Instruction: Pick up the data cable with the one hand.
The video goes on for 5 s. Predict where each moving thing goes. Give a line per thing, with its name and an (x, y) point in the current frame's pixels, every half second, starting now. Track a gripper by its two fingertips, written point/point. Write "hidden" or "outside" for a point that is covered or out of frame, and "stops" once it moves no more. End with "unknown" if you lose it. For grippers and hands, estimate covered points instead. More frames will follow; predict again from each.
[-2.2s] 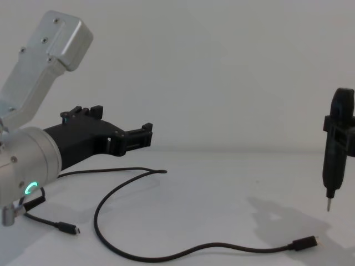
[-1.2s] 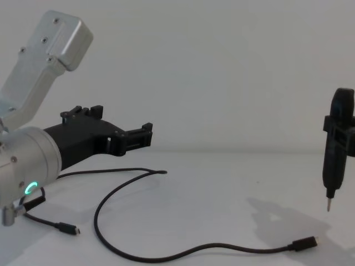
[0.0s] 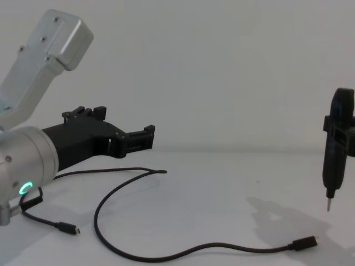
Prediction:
left gripper: (151, 131)/(102, 112) (150, 150)/(110, 125) (148, 170)/(118, 139) (151, 189)/(128, 153) (168, 206)/(147, 168) (189, 221)/(165, 183) (203, 236)/(179, 197) (213, 247)/(187, 206) (221, 255)/(195, 213) (220, 252)/(200, 221) (218, 250)/(202, 223)

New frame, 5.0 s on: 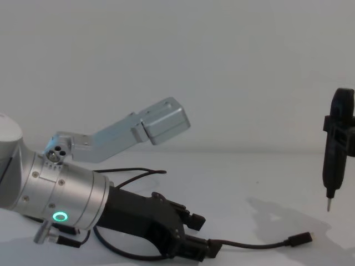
black data cable: (149, 218) (148, 217) (147, 216) (145, 214) (141, 212) (141, 211) (141, 199) (141, 189) (141, 181) (141, 173) (141, 172)
black voltage tester pen: (337, 143) (337, 143) (337, 143) (337, 143) (337, 143) (338, 136) (343, 103) (342, 95) (339, 93) (336, 92) (332, 98)
left gripper: (218, 250)/(202, 223) (217, 248)/(203, 225) (215, 246)/(204, 227) (212, 243)/(204, 229) (207, 237)/(204, 232) (207, 236)/(204, 231) (206, 217)/(203, 212) (205, 202)/(203, 197) (205, 188)/(203, 183) (205, 175)/(203, 170) (205, 172)/(203, 167)
right gripper: (327, 124)/(344, 122) (327, 124)/(344, 122) (327, 124)/(344, 122) (327, 124)/(344, 122) (327, 124)/(344, 122) (329, 117)/(345, 115) (339, 77)/(353, 80) (342, 65)/(354, 70) (343, 61)/(354, 68) (343, 57)/(353, 65) (339, 66)/(350, 73)

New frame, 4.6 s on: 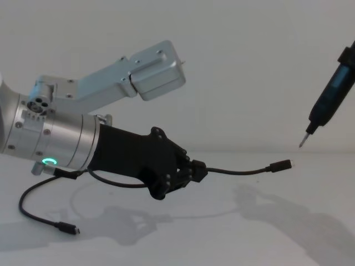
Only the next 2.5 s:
black voltage tester pen: (335, 91) (331, 99) (328, 106) stops
right gripper: (343, 56)/(353, 64) (338, 68)/(349, 75) (333, 78)/(345, 85) (331, 82)/(343, 88) stops

